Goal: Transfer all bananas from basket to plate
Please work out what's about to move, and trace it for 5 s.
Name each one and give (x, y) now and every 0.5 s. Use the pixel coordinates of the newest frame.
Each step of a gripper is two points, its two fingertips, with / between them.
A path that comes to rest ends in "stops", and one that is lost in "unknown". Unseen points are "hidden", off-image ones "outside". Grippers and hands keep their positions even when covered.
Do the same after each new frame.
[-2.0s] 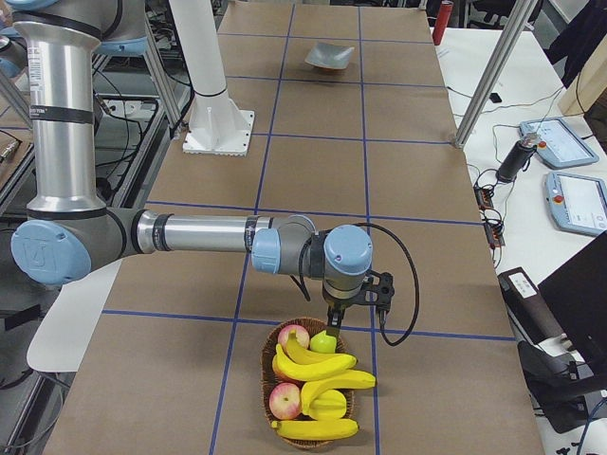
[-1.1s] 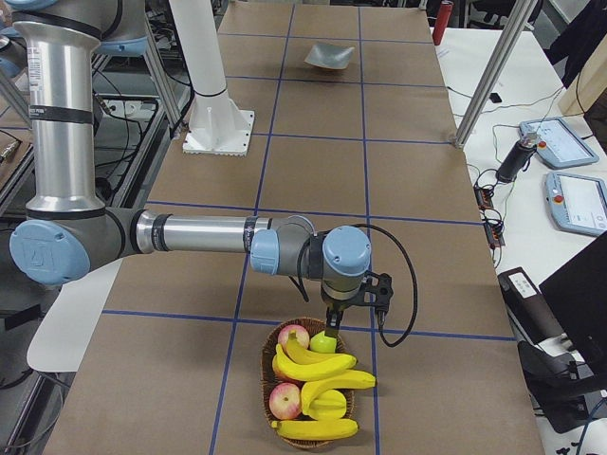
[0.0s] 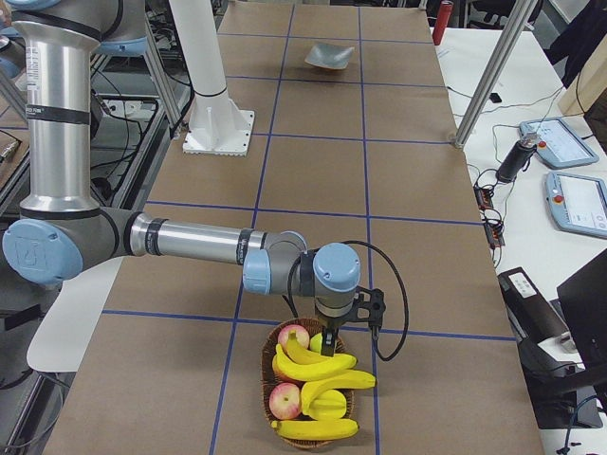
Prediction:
curved yellow banana: (313, 367) (313, 367) (313, 367) (313, 367) (313, 367) (313, 367) (313, 366) (316, 362) (318, 361) (313, 366) (320, 344)
robot's right gripper: (333, 311)/(329, 346) (330, 332)/(329, 368) (334, 342)/(333, 378) (337, 347)/(337, 384) (332, 346)/(332, 382) (329, 350)/(329, 381) (326, 354)/(326, 383) (326, 361)/(327, 376) (327, 358)/(328, 372) (323, 365)/(325, 380) (321, 368)/(322, 384)

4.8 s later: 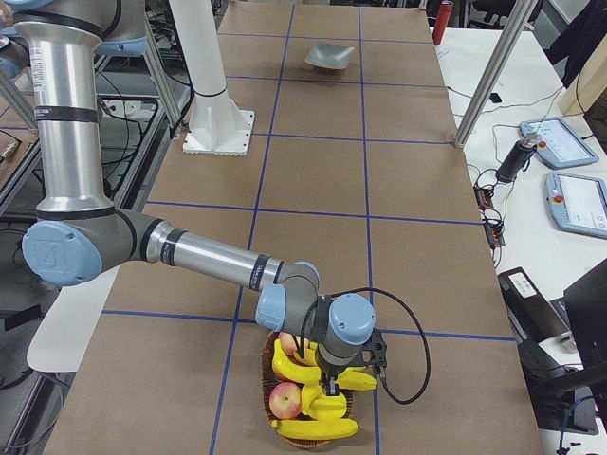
curved yellow banana: (310, 369) (331, 316) (353, 264) (374, 211) (363, 173) (350, 142) (339, 127) (329, 112) (326, 107) stops
robot's left gripper: outside/(346, 0) outside/(346, 0) outside/(346, 1) outside/(353, 4) (369, 15)/(366, 20) (369, 42)/(370, 44) (358, 62)/(362, 61) (345, 74)/(349, 69) (324, 88)/(327, 81) (316, 94)/(318, 88) (310, 101)/(313, 95)
robot's right gripper: (322, 367)/(324, 382) (325, 359)/(327, 376) (375, 296)/(378, 311) (387, 212)/(388, 223) (372, 166)/(372, 175) (356, 140)/(356, 149) (338, 118)/(338, 126) (331, 108)/(330, 116) stops

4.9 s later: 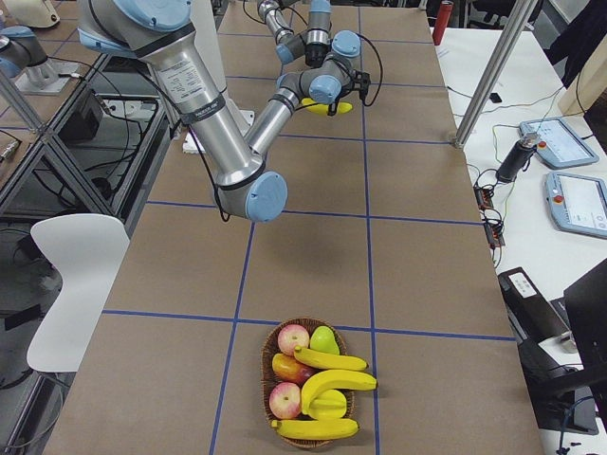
curved yellow banana: (326, 107) (326, 107) (325, 106) (325, 107) (325, 108) (324, 109) (331, 104) (338, 83) (344, 59) (345, 45) (341, 43)
robot's left gripper: (311, 100)/(314, 94) (307, 105)/(309, 99) (306, 107)/(308, 102) (306, 107)/(307, 104) (305, 107)/(306, 104) (305, 107)/(306, 105) (311, 105)/(312, 103) (324, 90)/(324, 88) (330, 61)/(329, 60) (331, 46)/(329, 46) (327, 45)/(325, 46)
robot's right gripper: (331, 106)/(330, 114) (330, 105)/(329, 113) (330, 105)/(329, 113) (330, 105)/(329, 114) (331, 100)/(330, 114) (335, 93)/(332, 114) (352, 89)/(347, 112) (372, 96)/(365, 119) (374, 122)/(370, 146) (371, 142)/(370, 165) (374, 151)/(372, 174)

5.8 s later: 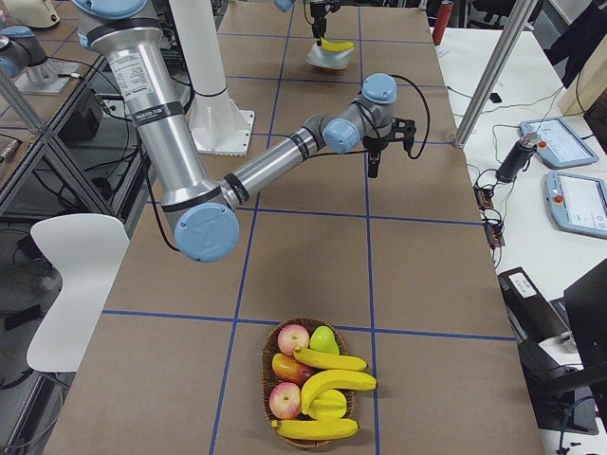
robot's left gripper: (321, 44)/(319, 46) (320, 45)/(318, 47) (320, 48)/(318, 51) (323, 44)/(317, 50) (333, 30)/(329, 34) (347, 20)/(345, 24) (348, 21)/(346, 25) (349, 22)/(346, 26) (348, 25)/(346, 28) stops
robot's right gripper: (374, 153)/(373, 176) (374, 153)/(372, 177) (373, 152)/(371, 176) (373, 153)/(371, 176) (373, 167)/(373, 191) (371, 210)/(374, 236) (373, 273)/(378, 306) (368, 354)/(369, 394) (352, 391)/(351, 433) (345, 402)/(343, 444) (341, 400)/(339, 441)

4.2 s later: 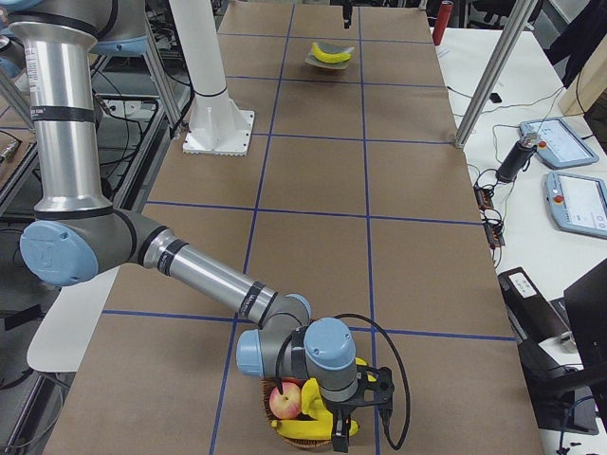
straighter yellow banana: (316, 429) (316, 429) (316, 429) (316, 429) (316, 429) (316, 429) (318, 429) (321, 428) (337, 417) (368, 389) (405, 307)
robot's right gripper: (348, 400)/(346, 442) (343, 401)/(340, 442) (345, 399)/(344, 439) (347, 405)/(346, 445) (343, 410)/(342, 448) (342, 421)/(342, 442) (344, 421)/(344, 438) (349, 418)/(351, 435) (351, 419)/(352, 437) (388, 391)/(391, 410) (444, 300)/(446, 315)

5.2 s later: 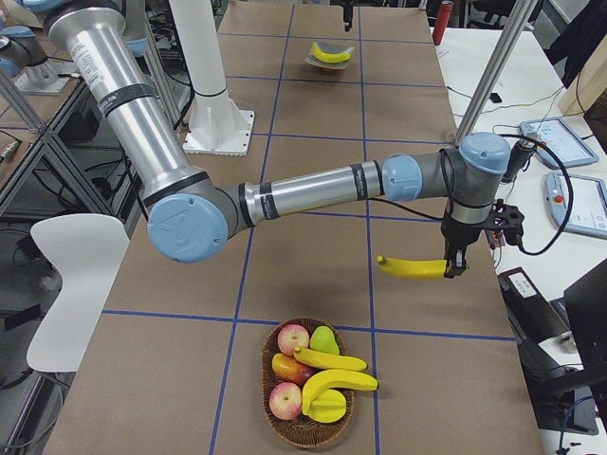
straighter yellow banana: (419, 268) (409, 192) (383, 147) (358, 114) (353, 108) (348, 102) (346, 100) (347, 100) (347, 102) (347, 98) (342, 86)
robot's left gripper: (349, 28)/(347, 32) (354, 38)/(354, 39) (354, 50)/(354, 49) (350, 71)/(348, 70) (347, 87)/(345, 86) (342, 95)/(340, 95) (340, 99)/(340, 99) stops
robot's right gripper: (447, 265)/(448, 278) (433, 187)/(430, 196) (400, 144)/(397, 152) (373, 111)/(370, 119) (364, 101)/(361, 110) (363, 98)/(360, 107) (362, 98)/(359, 107) (362, 98)/(359, 107) (362, 95)/(359, 104) (365, 87)/(358, 108) (377, 87)/(368, 109)

